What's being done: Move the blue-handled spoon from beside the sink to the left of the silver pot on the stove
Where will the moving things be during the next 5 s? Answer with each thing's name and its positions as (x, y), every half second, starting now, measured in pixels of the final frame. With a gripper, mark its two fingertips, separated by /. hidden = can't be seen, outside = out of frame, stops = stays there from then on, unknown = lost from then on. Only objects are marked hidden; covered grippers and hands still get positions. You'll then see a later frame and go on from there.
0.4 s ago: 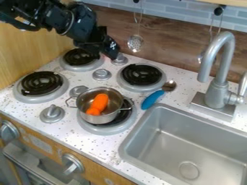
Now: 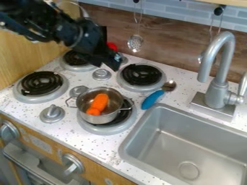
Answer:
blue-handled spoon: (157, 95) (157, 95) (157, 95) (157, 95) (157, 95) (158, 95) (160, 96) (168, 81) (166, 57) (136, 49) (91, 53)
black robot gripper: (99, 67)/(116, 71) (117, 75)/(134, 78) (135, 83)/(152, 86) (143, 94)/(160, 98) (147, 96)/(161, 101) (153, 96)/(160, 101) (155, 98)/(162, 102) (162, 84)/(169, 88) (160, 60)/(166, 64) (130, 53)/(137, 57) (85, 56)/(91, 60)

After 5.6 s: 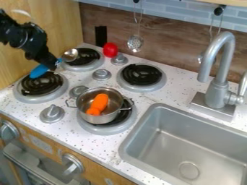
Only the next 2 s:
blue-handled spoon: (53, 64) (42, 81) (37, 92) (38, 96) (42, 104)
black robot gripper: (47, 67)/(53, 70) (37, 83)/(42, 87) (29, 96)/(35, 100) (29, 100)/(37, 105) (28, 98)/(41, 105)

